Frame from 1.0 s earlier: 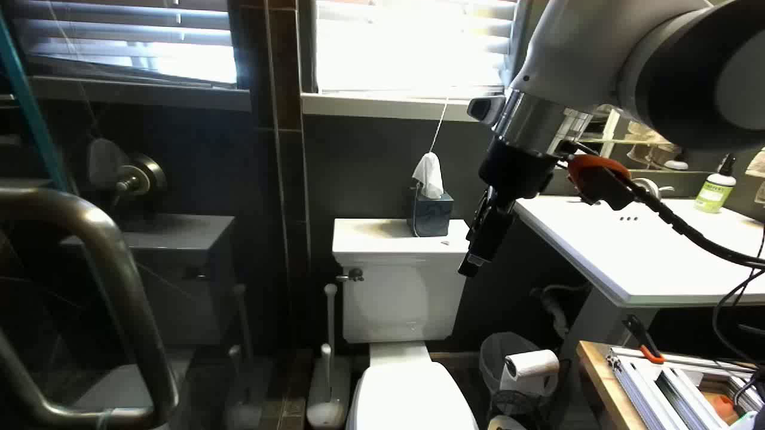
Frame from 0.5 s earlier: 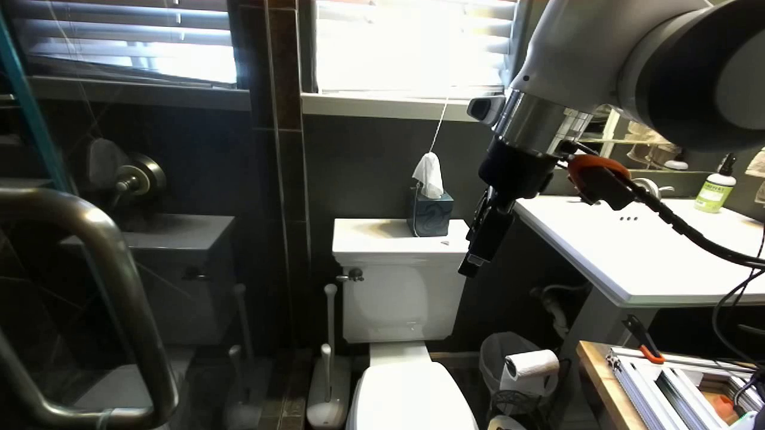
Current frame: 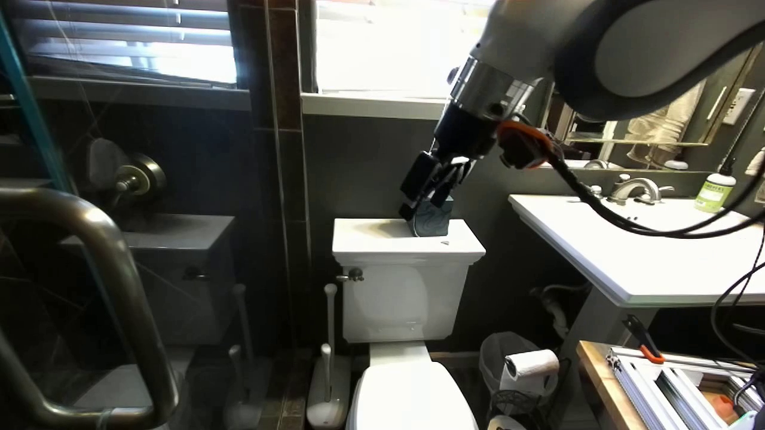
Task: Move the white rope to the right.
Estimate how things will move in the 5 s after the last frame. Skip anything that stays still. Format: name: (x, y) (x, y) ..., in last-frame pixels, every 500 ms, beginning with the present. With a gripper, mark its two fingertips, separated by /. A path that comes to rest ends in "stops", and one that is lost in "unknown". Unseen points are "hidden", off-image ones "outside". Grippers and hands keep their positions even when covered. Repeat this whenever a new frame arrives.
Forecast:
white rope: (429, 164) (429, 164) (429, 164) (429, 164) (429, 164) (429, 164) (429, 164) (429, 165) (432, 165) (443, 168) (455, 172)
gripper: (437, 203)/(409, 216) (425, 158)/(391, 156) (443, 139)/(411, 132) (444, 139)/(413, 132) (449, 134)/(420, 127) (448, 130)/(429, 124) (445, 133)/(427, 127) (438, 133)/(432, 131) (445, 129)/(444, 129) (450, 133)/(449, 133) (467, 133)/(464, 134)

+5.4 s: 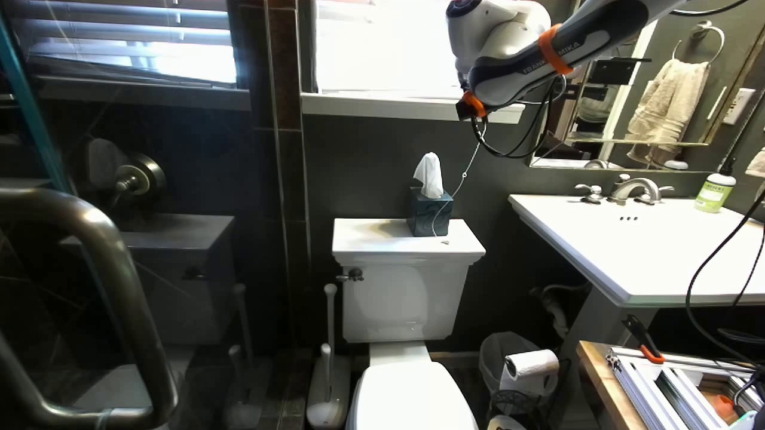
white rope: (464, 174) (479, 164) (495, 150) (492, 157) (496, 167) (495, 171) (481, 173) (478, 174) (473, 173) stops
gripper: (487, 118)/(486, 118) (502, 97)/(502, 97) (513, 76)/(512, 76) (515, 77)/(512, 77) (514, 90)/(495, 90) (515, 89)/(486, 90) (518, 86)/(489, 96) (510, 91)/(482, 106) (506, 97)/(477, 116) (512, 112)/(484, 135) (519, 139)/(491, 163)

